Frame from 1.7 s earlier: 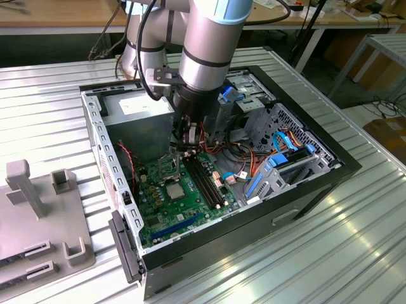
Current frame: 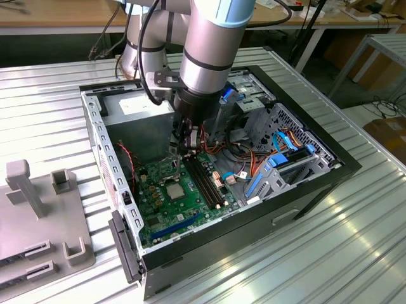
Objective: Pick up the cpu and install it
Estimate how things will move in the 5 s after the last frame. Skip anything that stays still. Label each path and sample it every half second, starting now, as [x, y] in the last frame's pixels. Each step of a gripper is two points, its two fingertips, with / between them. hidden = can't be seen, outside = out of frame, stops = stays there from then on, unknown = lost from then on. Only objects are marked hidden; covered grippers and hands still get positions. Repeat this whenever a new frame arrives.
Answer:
metal CPU socket cover: [167, 170] [168, 170] [168, 170] [168, 170] [168, 170] [168, 171] [168, 171] [168, 172] [169, 173] [171, 180] [174, 191]
gripper: [182, 153]/[182, 153] [182, 153]/[183, 153] [183, 153]/[183, 154] [183, 154]/[183, 154] [184, 155]/[184, 155] [185, 156]/[185, 157] [185, 158]/[185, 158] [186, 159]/[186, 159] stops

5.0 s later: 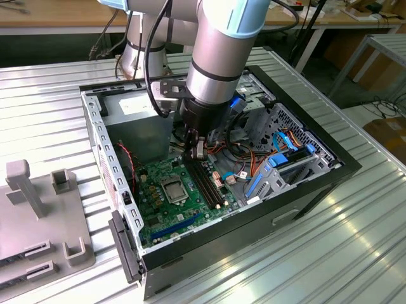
gripper: [187, 162]/[187, 162] [187, 162]/[187, 162] [187, 162]/[187, 162] [184, 163]/[184, 163] [178, 166]/[178, 166] [175, 167]/[175, 167] stops

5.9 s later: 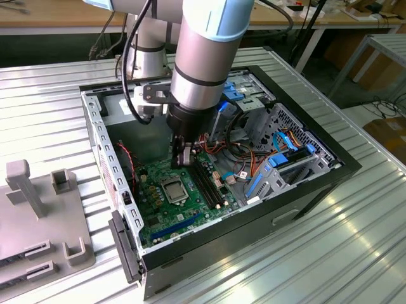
gripper: [178, 166]/[178, 167] [188, 164]/[188, 164] [191, 162]/[191, 163] [193, 159]/[193, 159] [193, 158]/[193, 158] [191, 154]/[191, 155] [190, 152]/[190, 152] [188, 150]/[188, 151] [187, 150]/[187, 150] stops

